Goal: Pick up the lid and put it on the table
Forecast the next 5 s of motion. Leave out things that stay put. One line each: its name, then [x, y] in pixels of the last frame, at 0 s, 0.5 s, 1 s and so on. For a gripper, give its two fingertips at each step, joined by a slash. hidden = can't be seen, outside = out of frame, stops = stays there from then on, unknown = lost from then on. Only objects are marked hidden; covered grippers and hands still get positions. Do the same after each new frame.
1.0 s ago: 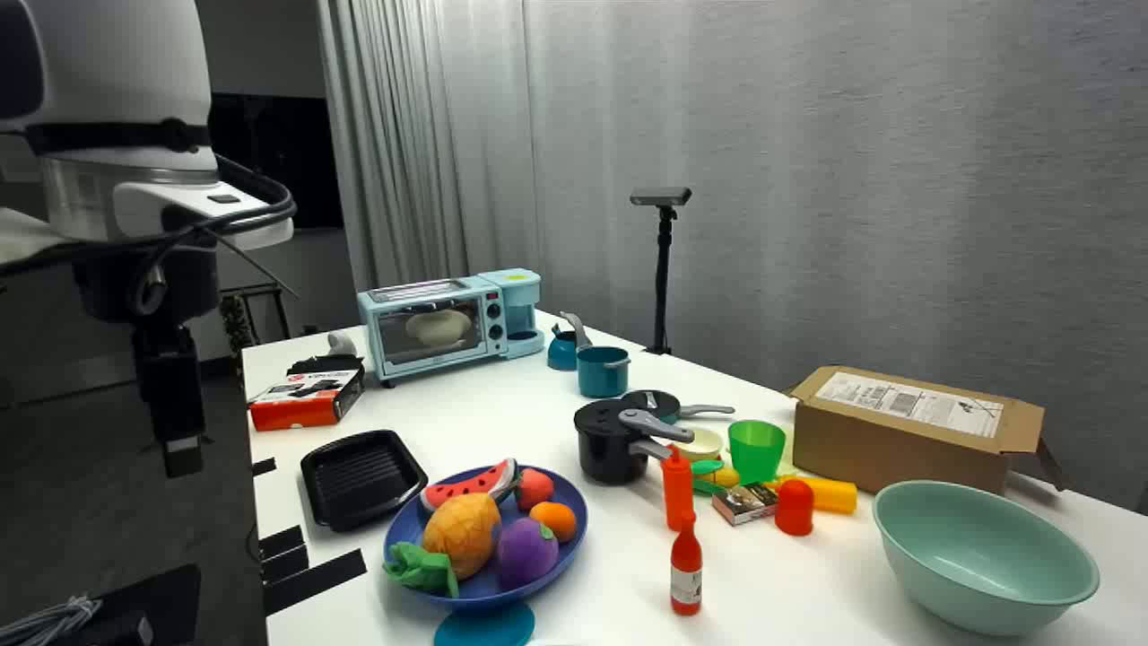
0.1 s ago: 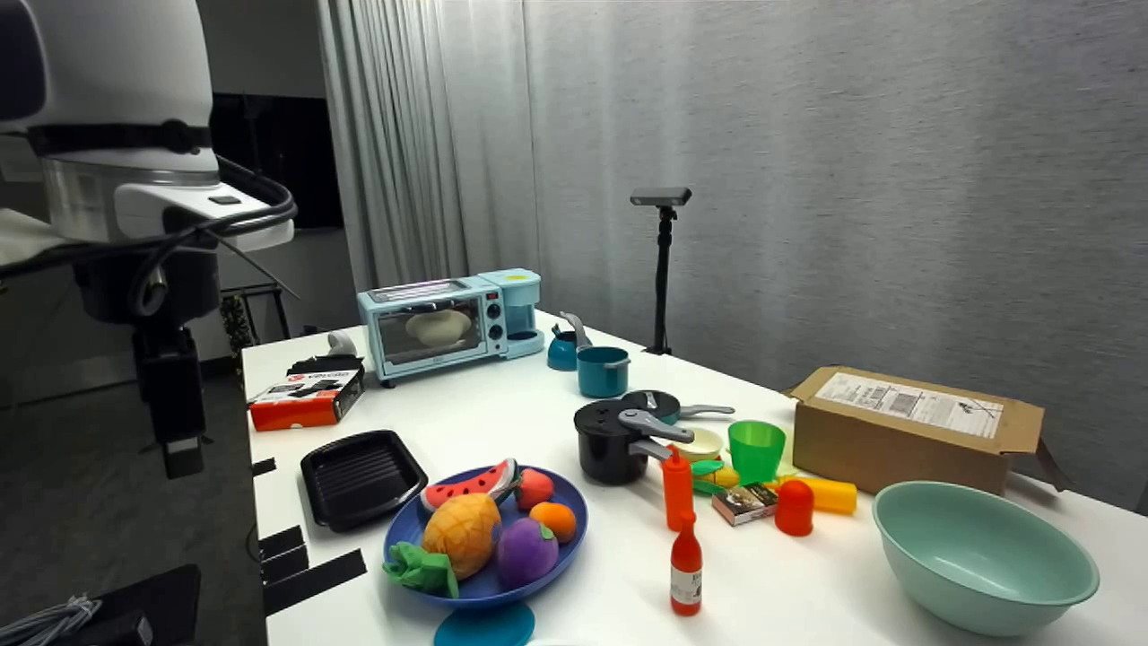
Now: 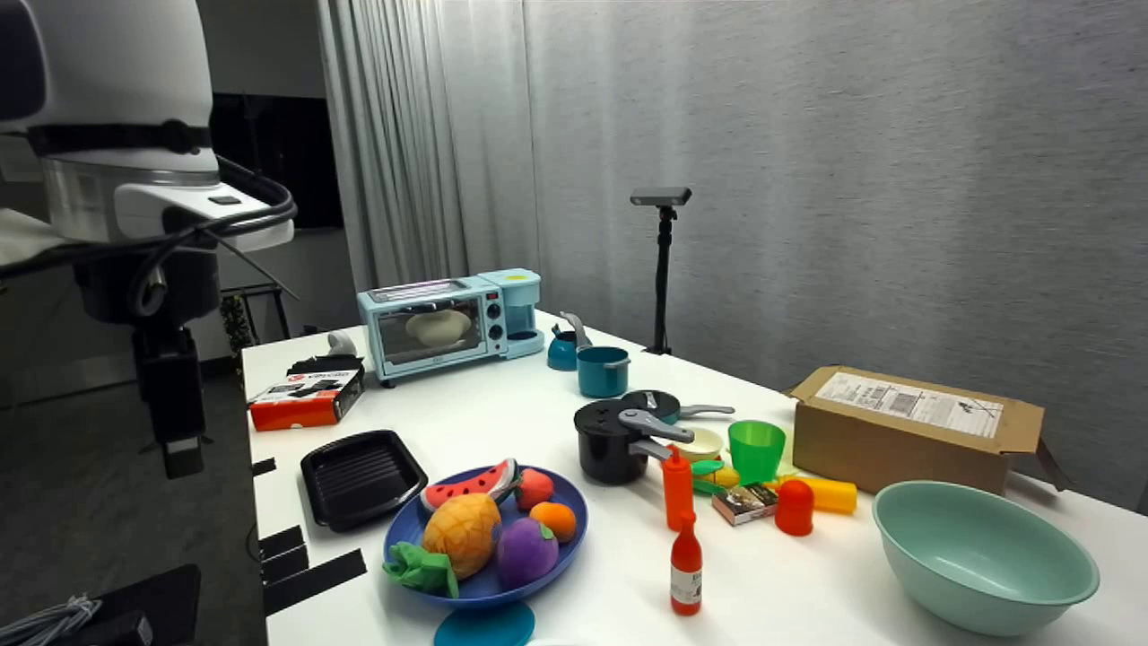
gripper: [185, 470]/[174, 419] [276, 448]/[264, 402] [399, 415]/[382, 380] [498, 386]/[476, 358] [505, 383]/[482, 355] [513, 384]/[495, 355] [560, 402]/[551, 370] [624, 395]/[614, 367] [647, 419]/[640, 392] [656, 433]/[657, 403] [666, 445]/[672, 418]

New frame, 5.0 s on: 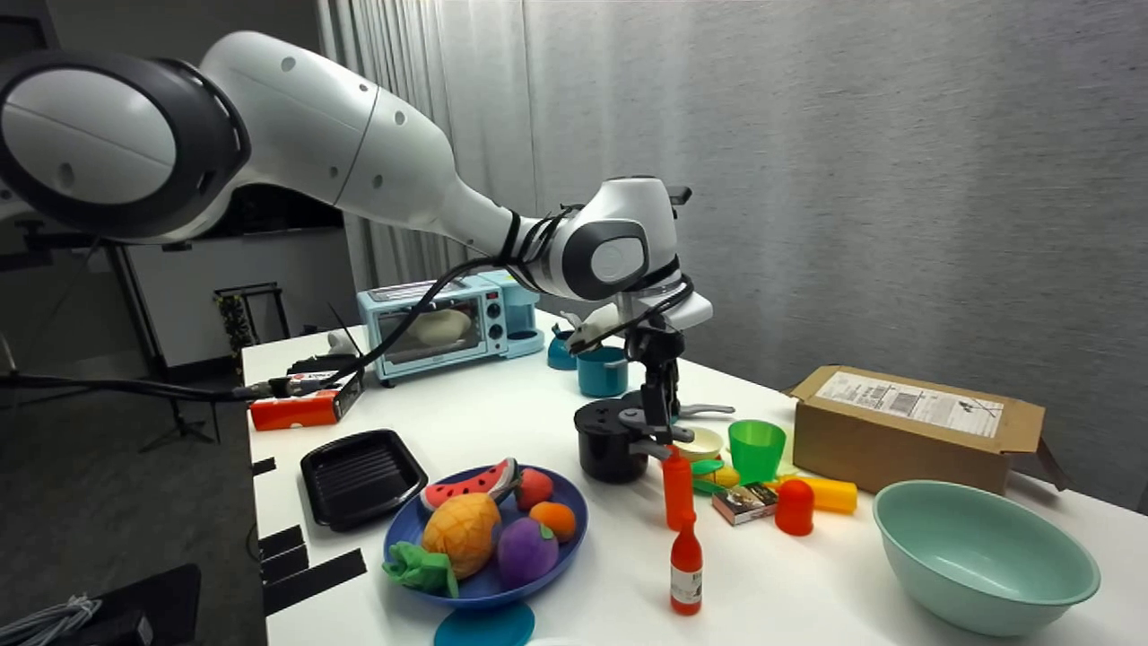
black lid with gray handle: [622, 420] [616, 420] [605, 393] [553, 363] [502, 334] [493, 379] [495, 413] [492, 438] stops
gripper: [666, 445]/[672, 418] [667, 440]/[671, 430] [656, 408]/[657, 398] [622, 356]/[620, 348] [554, 326]/[548, 320] [539, 364]/[530, 361] [538, 393]/[528, 390] [531, 419]/[518, 413] [538, 416]/[509, 403] [551, 368]/[520, 356] [580, 330]/[548, 320]

